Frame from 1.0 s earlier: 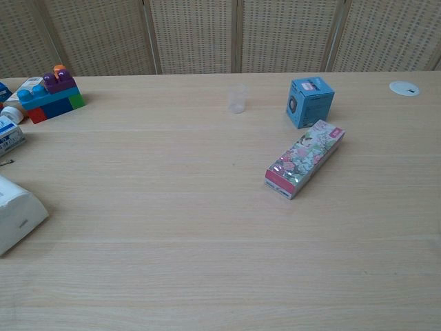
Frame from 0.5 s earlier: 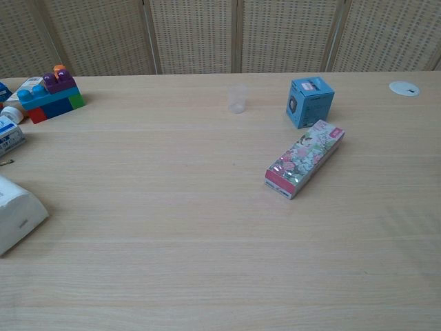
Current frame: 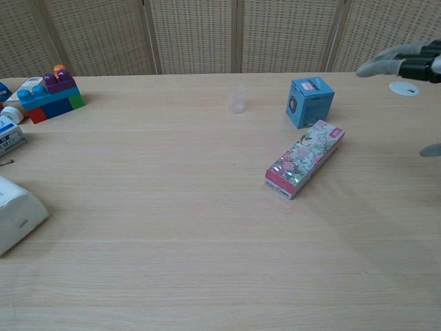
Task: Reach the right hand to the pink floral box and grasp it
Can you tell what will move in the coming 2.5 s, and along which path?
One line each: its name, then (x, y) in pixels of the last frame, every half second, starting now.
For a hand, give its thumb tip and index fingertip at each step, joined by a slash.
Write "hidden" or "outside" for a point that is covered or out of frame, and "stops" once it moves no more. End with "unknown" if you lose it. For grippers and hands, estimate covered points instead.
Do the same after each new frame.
pink floral box: (305, 159) (305, 159) (305, 159) (316, 162) (331, 152) (339, 109)
robot hand: (421, 153)/(357, 74) (358, 173)/(292, 116) (333, 185)/(269, 142) (330, 188)/(295, 165) (345, 174)/(309, 149) (371, 130)/(322, 94)

